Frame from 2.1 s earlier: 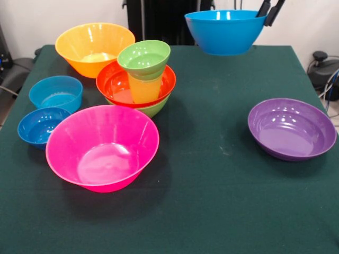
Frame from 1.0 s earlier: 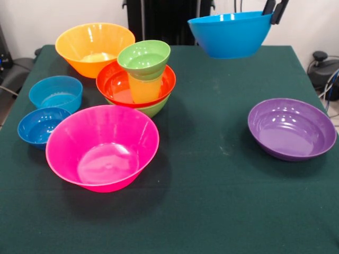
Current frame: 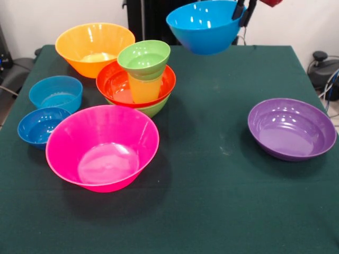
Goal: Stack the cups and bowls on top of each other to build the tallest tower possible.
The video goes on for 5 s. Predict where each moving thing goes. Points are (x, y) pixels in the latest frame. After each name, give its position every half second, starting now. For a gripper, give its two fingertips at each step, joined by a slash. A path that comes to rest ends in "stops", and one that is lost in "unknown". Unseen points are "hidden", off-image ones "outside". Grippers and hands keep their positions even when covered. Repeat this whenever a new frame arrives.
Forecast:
large blue bowl: (206, 26) (208, 13) (197, 10) (167, 13) (144, 14) (143, 14) (142, 18) (139, 27) (135, 36) stops
gripper: (240, 25)/(240, 25) (244, 7)/(244, 7) (238, 3)/(238, 3) (206, 8)/(206, 8) (183, 9)/(183, 9) (181, 9)/(181, 9) (181, 12)/(181, 12) (178, 22)/(178, 22) (174, 31)/(174, 31) stops

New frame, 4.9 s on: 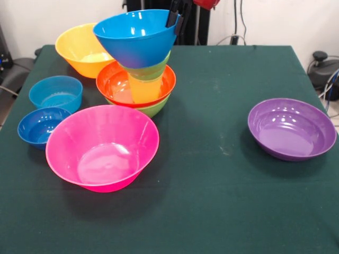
large blue bowl: (136, 38) (137, 38) (138, 38) (137, 38) (135, 37) (130, 32) (129, 28) (133, 28) (142, 28) (145, 29) (140, 33)
gripper: (175, 31)/(175, 31) (176, 32)/(176, 32) (176, 32)/(176, 32) (176, 32)/(176, 32) (174, 32)/(174, 32) (168, 30)/(168, 30) (165, 24)/(165, 24) (167, 24)/(167, 24) (176, 25)/(176, 25) (180, 26)/(180, 26) (177, 30)/(177, 30)

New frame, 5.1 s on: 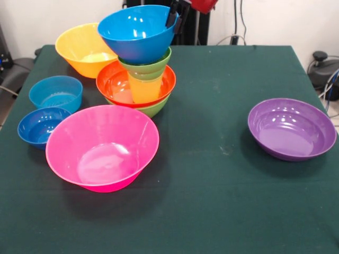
gripper: (174, 31)/(174, 31) (169, 34)/(169, 34) (170, 34)/(170, 34) (172, 34)/(172, 34) (170, 34)/(170, 34) (175, 41)/(156, 30) (176, 44)/(157, 34) (176, 44)/(157, 34) (176, 43)/(157, 33) (179, 39)/(160, 29) (196, 28)/(176, 18)

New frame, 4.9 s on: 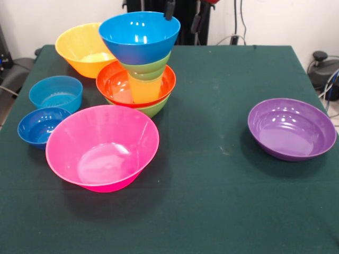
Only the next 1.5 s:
gripper: (191, 31)/(171, 21) (209, 19)/(189, 9) (243, 28)/(221, 19) (279, 50)/(256, 42)

